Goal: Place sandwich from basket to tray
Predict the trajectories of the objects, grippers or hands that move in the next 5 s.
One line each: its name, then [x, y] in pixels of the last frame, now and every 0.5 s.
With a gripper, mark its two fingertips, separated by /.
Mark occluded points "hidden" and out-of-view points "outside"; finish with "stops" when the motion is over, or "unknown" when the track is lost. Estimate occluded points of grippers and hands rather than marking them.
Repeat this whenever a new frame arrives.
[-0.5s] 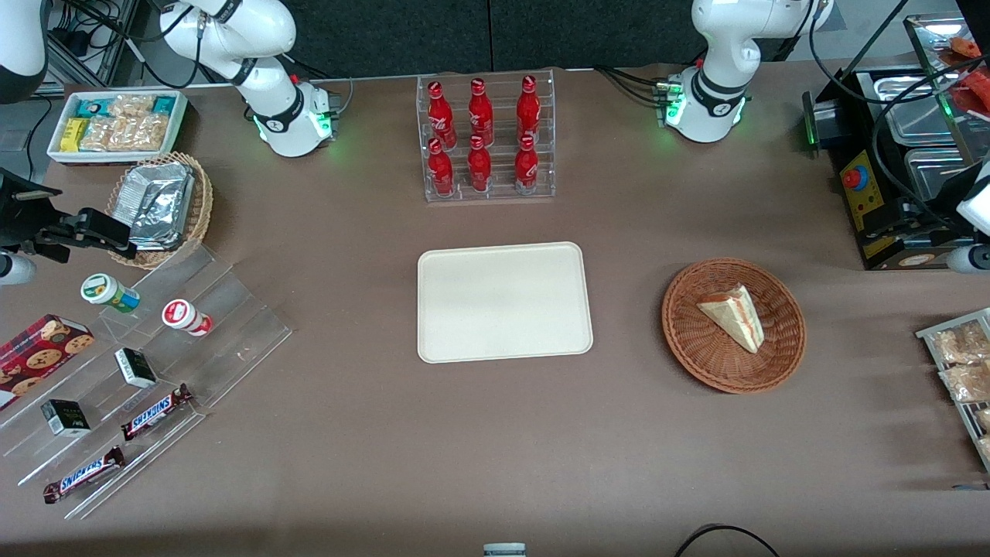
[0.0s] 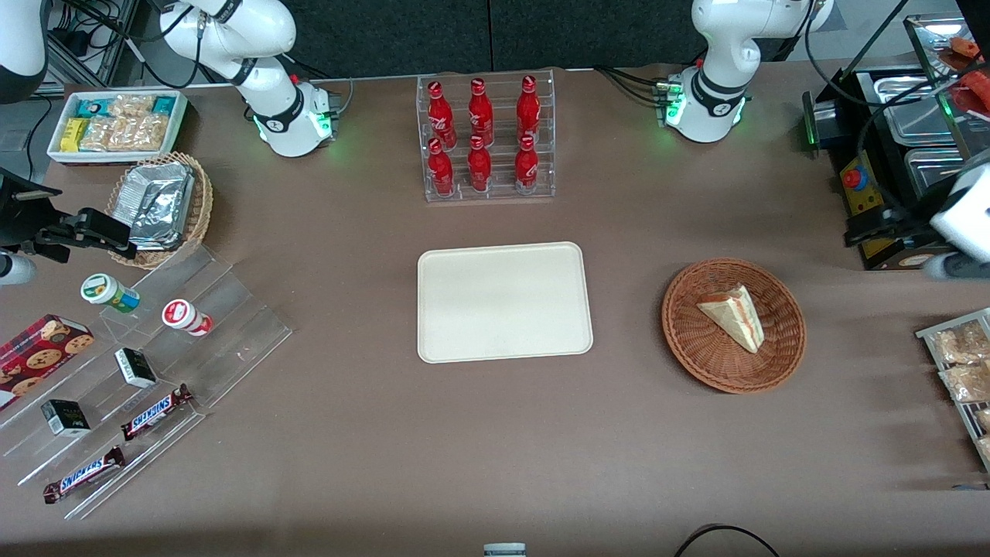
triangular sandwich: [735, 316] [735, 316] [735, 316] [735, 316] [735, 316] [735, 316] [731, 315] [723, 313] [698, 292] [597, 281] [514, 278]
gripper: [850, 241]/[913, 241] [786, 294]/[836, 286] [754, 312]/[788, 290] [735, 316]/[762, 288] [731, 313]/[758, 285] [725, 316]/[752, 288] [730, 317]/[746, 301] [724, 306]/[730, 301] [702, 274]/[709, 270] [578, 246]/[585, 244] [510, 258]/[517, 258]

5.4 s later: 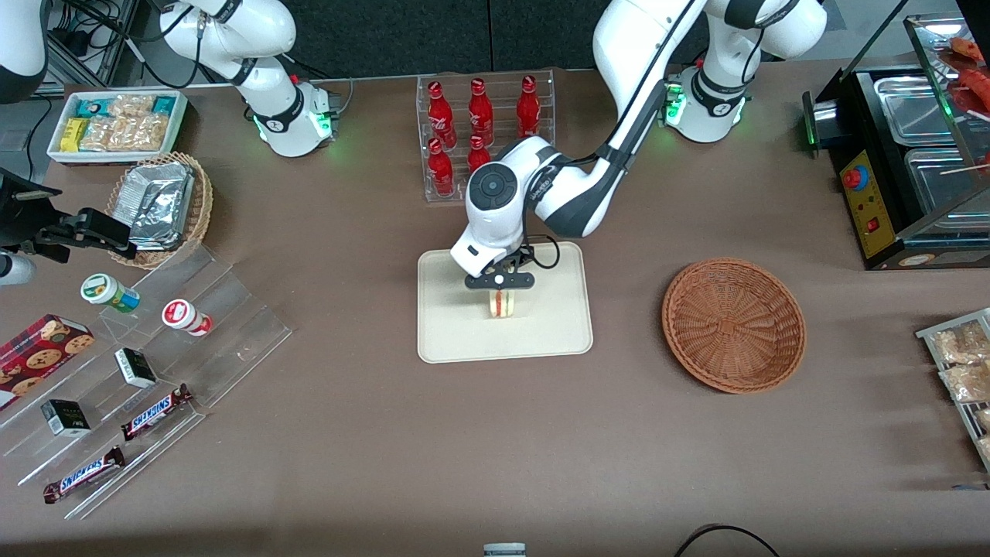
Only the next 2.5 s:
gripper: [500, 271]/[506, 271] [499, 274]/[505, 273] [485, 265]/[514, 263] [574, 193]/[632, 185] [717, 173]/[783, 169] [817, 183]/[885, 184]

